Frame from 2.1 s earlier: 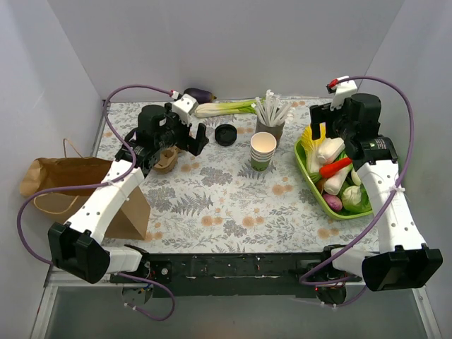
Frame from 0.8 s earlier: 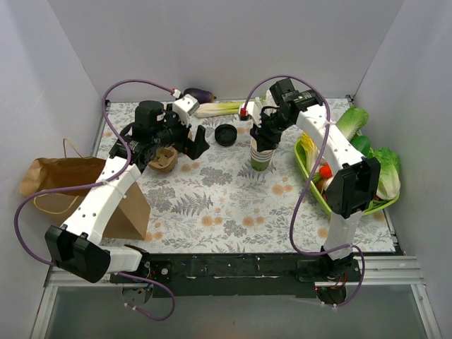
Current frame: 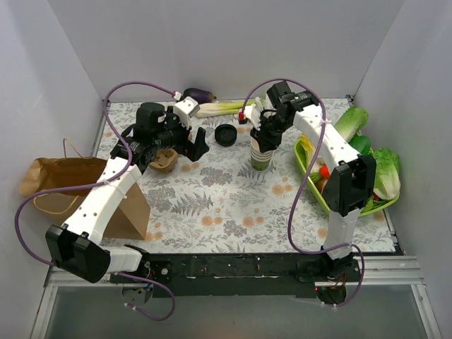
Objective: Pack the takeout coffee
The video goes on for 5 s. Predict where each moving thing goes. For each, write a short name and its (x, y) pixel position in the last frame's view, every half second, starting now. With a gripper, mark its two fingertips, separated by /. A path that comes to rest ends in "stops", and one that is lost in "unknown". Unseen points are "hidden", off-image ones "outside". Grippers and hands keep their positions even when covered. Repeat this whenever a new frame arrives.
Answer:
green paper cup: (263, 147) (263, 147) (263, 145) (263, 145) (263, 140) (257, 151) (244, 203) (236, 207) (229, 210) stops
robot's left gripper: (189, 133)/(209, 148) (189, 134)/(209, 149) (199, 143)/(218, 151) (221, 150)/(234, 148) (230, 154)/(241, 148) (216, 139)/(233, 137) (173, 109)/(199, 110) (170, 114)/(196, 115) (172, 118)/(197, 120) (178, 133)/(201, 143) (179, 142)/(201, 153)
robot's right gripper: (262, 151)/(262, 148) (263, 153)/(263, 152) (265, 149)/(265, 149) (265, 145)/(265, 145) (261, 136)/(261, 136) (264, 152)/(264, 152) (248, 204)/(248, 204) (235, 216)/(235, 216) (239, 222)/(235, 216) (257, 185)/(255, 171) (280, 123)/(286, 117)

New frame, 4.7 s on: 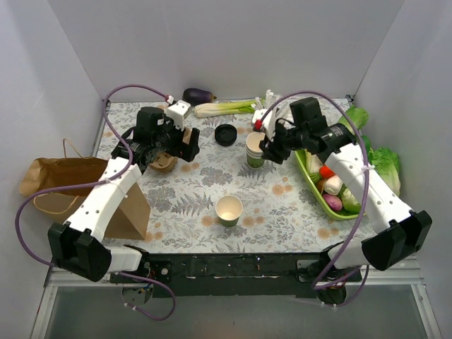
robot's left gripper: (177, 139)/(199, 150) (181, 144)/(202, 153) (186, 146)/(206, 156) (187, 139)/(203, 145) (220, 127)/(228, 133) (226, 135)/(232, 139) (219, 126)/(230, 135) (244, 126)/(252, 134) (240, 130)/(246, 136) (247, 118)/(253, 123) (237, 118)/(241, 121)
robot's right gripper: (261, 157)/(265, 145) (285, 113)/(291, 109) (294, 111)/(300, 108) (286, 132)/(290, 127) (290, 144)/(295, 139) (293, 150)/(298, 145) (293, 153)/(298, 148) (291, 153)/(296, 149) (292, 157)/(298, 152) stops

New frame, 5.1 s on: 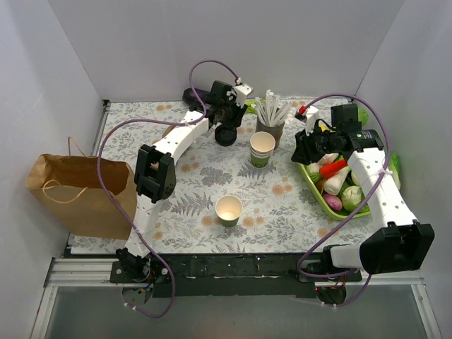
black cup lid: (225, 134) (225, 134) (225, 134) (225, 134) (226, 132) (226, 130) (226, 127) (227, 149) (228, 172) (228, 194) (228, 204)
brown paper bag: (90, 196) (92, 192) (93, 188) (94, 186) (93, 188) (90, 192) (88, 196) stops
robot's left gripper: (236, 122)/(240, 125) (234, 128)/(239, 131) (234, 135)/(238, 138) (235, 136)/(237, 137) (235, 136)/(236, 137) (236, 131)/(237, 131) (236, 125)/(236, 126) (234, 136)/(234, 136) (231, 175)/(231, 175) (230, 192)/(231, 192) (230, 200)/(230, 200)
robot's right gripper: (292, 158)/(298, 154) (293, 159)/(298, 155) (293, 159)/(298, 155) (292, 159)/(298, 155) (292, 159)/(298, 155) (292, 161)/(297, 156) (292, 159)/(297, 155) (287, 158)/(291, 153) (270, 171)/(272, 163) (266, 182)/(267, 174) (257, 202)/(257, 186)

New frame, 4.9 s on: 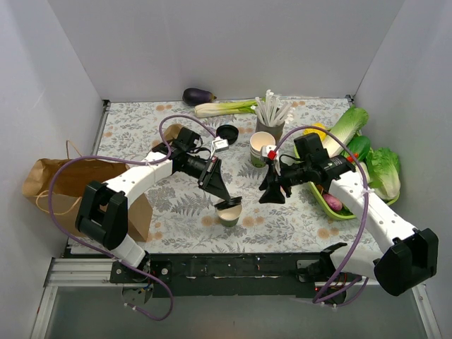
robot's left gripper: (230, 199)/(230, 199) (231, 200)/(231, 200) (232, 199)/(232, 199) (232, 197)/(232, 197) (230, 192)/(232, 190) (223, 192)/(225, 194) (220, 195)/(223, 199) (218, 196)/(221, 201) (215, 197)/(218, 204) (213, 194)/(217, 200) (211, 192)/(215, 199)
robot's right gripper: (259, 200)/(259, 188) (245, 206)/(244, 190) (239, 206)/(239, 193) (240, 208)/(239, 199) (239, 207)/(239, 199) (237, 204)/(238, 198) (236, 202)/(237, 199) (231, 204)/(231, 200) (232, 203)/(231, 197) (233, 217)/(229, 209) (232, 215)/(230, 209)

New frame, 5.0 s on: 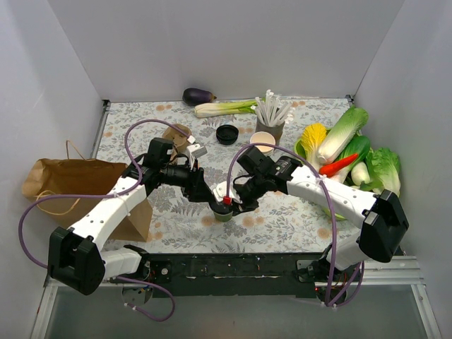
black cup lid: (222, 203) (222, 203) (222, 201) (228, 196) (232, 194) (234, 193) (227, 205) (233, 248) (239, 262) stops
robot's left gripper: (211, 192)/(215, 199) (210, 193)/(214, 199) (210, 193)/(214, 199) (207, 190)/(212, 198) (205, 187)/(213, 198) (205, 189)/(213, 199) (205, 188)/(213, 199) (204, 188)/(213, 199) (202, 186)/(212, 197) stops
robot's right gripper: (232, 215)/(230, 210) (231, 214)/(230, 211) (231, 212)/(231, 212) (226, 192)/(226, 192) (231, 189)/(231, 189) (235, 184)/(235, 184) (228, 191)/(228, 191) (226, 185)/(226, 185) (246, 219)/(242, 210) (265, 256)/(247, 237) (256, 258)/(236, 241)

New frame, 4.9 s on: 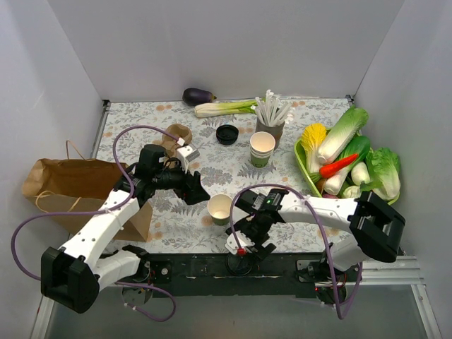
black cup lid: (239, 262) (239, 262) (239, 262) (239, 262) (239, 262) (239, 262) (239, 262) (236, 257) (227, 224) (219, 197) (219, 204)
robot's left gripper: (200, 185)/(210, 196) (199, 184)/(210, 196) (197, 182)/(208, 194) (196, 182)/(207, 193) (195, 181)/(206, 193) (195, 181)/(206, 192) (195, 181)/(206, 193) (196, 182)/(207, 193) (195, 178)/(208, 186) (196, 177)/(209, 178) (198, 188)/(209, 187)
robot's right gripper: (257, 258)/(238, 241) (254, 261)/(233, 246) (252, 264)/(230, 251) (248, 265)/(227, 254) (247, 266)/(227, 255) (245, 266)/(225, 254) (246, 266)/(225, 254) (245, 260)/(226, 247) (233, 225)/(218, 207) (225, 203)/(215, 183) (225, 208)/(216, 190)

